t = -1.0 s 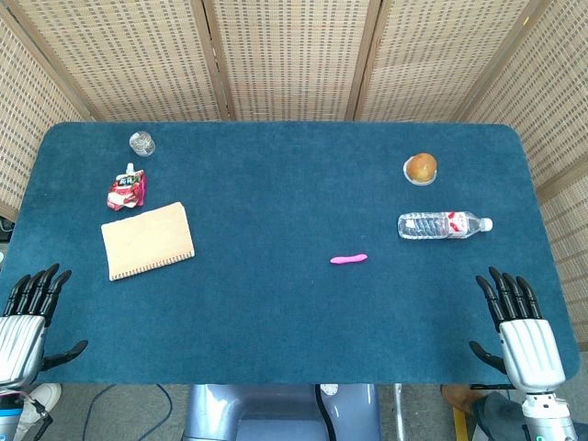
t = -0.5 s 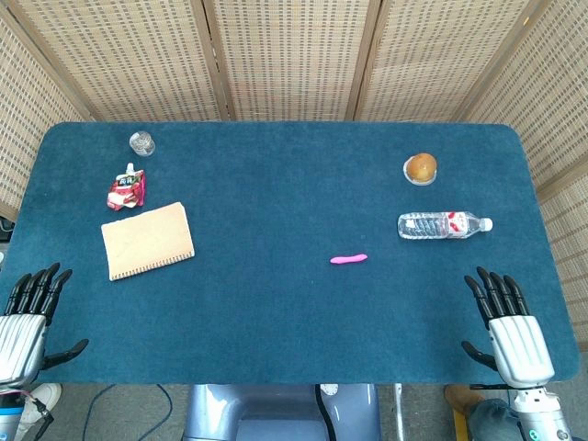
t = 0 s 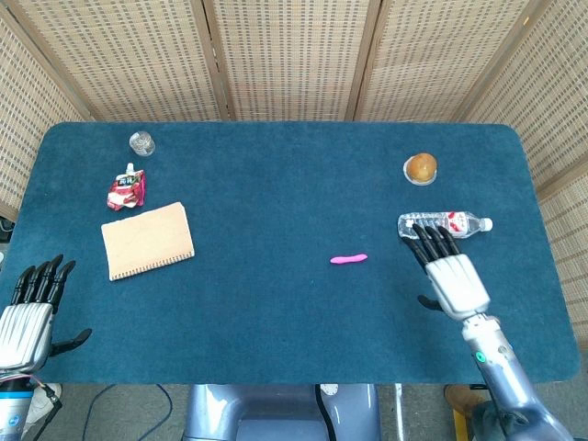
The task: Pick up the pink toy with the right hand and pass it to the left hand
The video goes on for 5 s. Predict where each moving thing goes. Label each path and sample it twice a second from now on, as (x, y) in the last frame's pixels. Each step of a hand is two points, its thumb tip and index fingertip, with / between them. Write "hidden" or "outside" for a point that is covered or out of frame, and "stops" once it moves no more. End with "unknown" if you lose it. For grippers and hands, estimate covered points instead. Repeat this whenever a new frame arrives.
pink elongated toy: (349, 259) (349, 259) (349, 259) (349, 259) (349, 259) (349, 259) (345, 259) (323, 258) (286, 257) (256, 257) (252, 258)
left robot hand: (91, 330)/(74, 261) (94, 321)/(78, 254) (95, 320)/(79, 254) (95, 320)/(79, 254) (94, 320)/(77, 254) (94, 320)/(77, 254) (96, 321)/(81, 255) (109, 307)/(106, 241) (155, 280)/(174, 220) (211, 266)/(239, 224) (236, 260)/(256, 237)
right robot hand: (418, 297)/(402, 238) (358, 272)/(348, 246) (354, 270)/(345, 251) (354, 267)/(346, 252) (352, 266)/(346, 255) (353, 264)/(349, 255) (350, 262)/(347, 254) (328, 261)/(327, 253) (290, 261)/(290, 253) (261, 261)/(261, 253) (256, 262)/(256, 255)

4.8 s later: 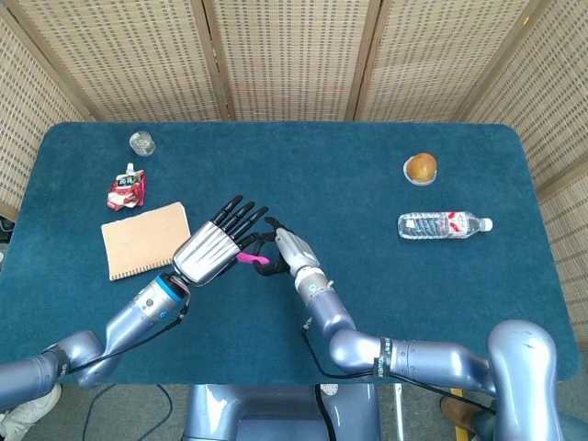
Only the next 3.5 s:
left robot hand: (236, 261)/(258, 235) (235, 261)/(253, 240) (231, 265)/(249, 245) (243, 265)/(257, 248) (248, 266)/(261, 250) (250, 266)/(262, 251) stops

